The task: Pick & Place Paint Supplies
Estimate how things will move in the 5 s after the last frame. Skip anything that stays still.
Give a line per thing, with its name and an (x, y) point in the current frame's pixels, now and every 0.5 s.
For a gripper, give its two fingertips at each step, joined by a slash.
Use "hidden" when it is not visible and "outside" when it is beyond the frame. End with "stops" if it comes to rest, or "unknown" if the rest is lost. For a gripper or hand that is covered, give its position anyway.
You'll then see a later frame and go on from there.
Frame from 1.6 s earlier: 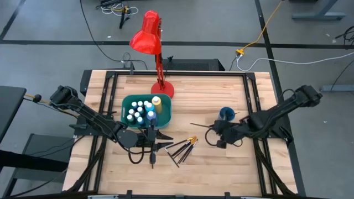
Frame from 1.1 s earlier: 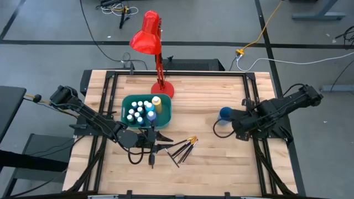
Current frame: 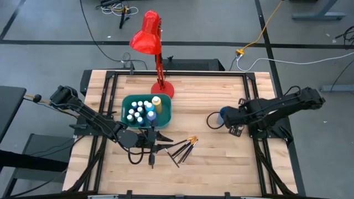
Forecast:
robot's right gripper: (233, 119)/(234, 118) (229, 114)/(230, 110) (199, 125)/(199, 121) (191, 140)/(190, 133) (186, 142)/(185, 136) (186, 141)/(185, 135) (186, 141)/(185, 135) (184, 139)/(183, 133) (186, 138)/(185, 132) (187, 136)/(187, 135) (186, 137)/(186, 137)

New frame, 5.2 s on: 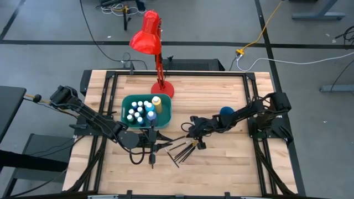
black paintbrush with orange bristles: (178, 139) (178, 136) (178, 134) (177, 133) (178, 132) (190, 134) (199, 135) hidden hidden hidden hidden
robot's right gripper: (186, 137)/(186, 136) (182, 135)/(181, 131) (178, 136)/(178, 130) (177, 135)/(177, 134) (177, 134)/(177, 134) (182, 134)/(181, 133) (210, 128)/(210, 127) (238, 113)/(238, 112) (234, 117)/(234, 116) (227, 117)/(226, 115) (224, 115)/(223, 110)

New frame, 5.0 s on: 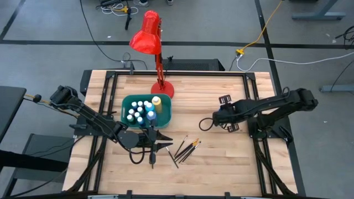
thin black paintbrush: (181, 146) (181, 146) (181, 146) (181, 146) (180, 146) (180, 146) (179, 146) (185, 142) (203, 128) (219, 111) (225, 106)
robot's right gripper: (224, 115)/(223, 110) (198, 126)/(196, 120) (187, 146)/(184, 141) (182, 153)/(179, 149) (181, 148)/(178, 145) (179, 146)/(179, 145) (178, 146)/(177, 146) (183, 143)/(183, 142) (204, 126)/(204, 126) (219, 111)/(219, 110) (226, 106)/(225, 105)

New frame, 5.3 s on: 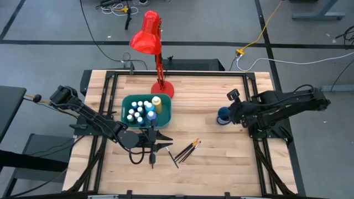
robot's left gripper: (173, 140)/(173, 143) (173, 140)/(173, 143) (173, 140)/(173, 143) (173, 140)/(173, 143) (171, 142)/(171, 145) (169, 140)/(169, 143) (166, 135)/(167, 138) (166, 131)/(168, 134) (174, 136)/(175, 139) (169, 144)/(171, 147) (156, 157)/(158, 159)
robot's right gripper: (229, 108)/(228, 108) (230, 113)/(230, 113) (226, 114)/(225, 114) (223, 116)/(221, 113) (214, 118)/(213, 115) (195, 128)/(195, 125) (188, 138)/(187, 135) (186, 135)/(185, 132) stops

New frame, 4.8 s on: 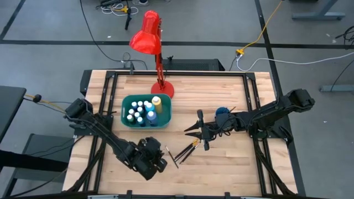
robot's left gripper: (162, 152)/(164, 154) (148, 156)/(151, 157) (151, 152)/(154, 152) (146, 151)/(148, 153) (135, 147)/(137, 149) (129, 149)/(131, 150) (129, 149)/(131, 151) (126, 131)/(128, 133) (126, 127)/(128, 129) (127, 122)/(129, 123) (129, 131)/(131, 133)

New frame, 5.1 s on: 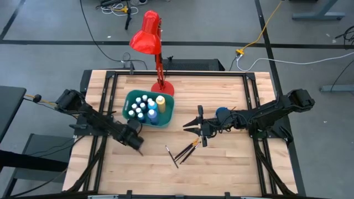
thin black paintbrush: (136, 146) (132, 149) hidden hidden hidden hidden hidden hidden (141, 150) (147, 151) (159, 155)
robot's left gripper: (130, 133)/(132, 135) (142, 141)/(145, 142) (131, 158)/(134, 158) (131, 152)/(134, 152) (131, 151)/(134, 151) (132, 150)/(135, 150) (137, 145)/(140, 145) (139, 143)/(142, 143) (140, 141)/(141, 141) (148, 140)/(149, 140) (159, 140)/(159, 140)

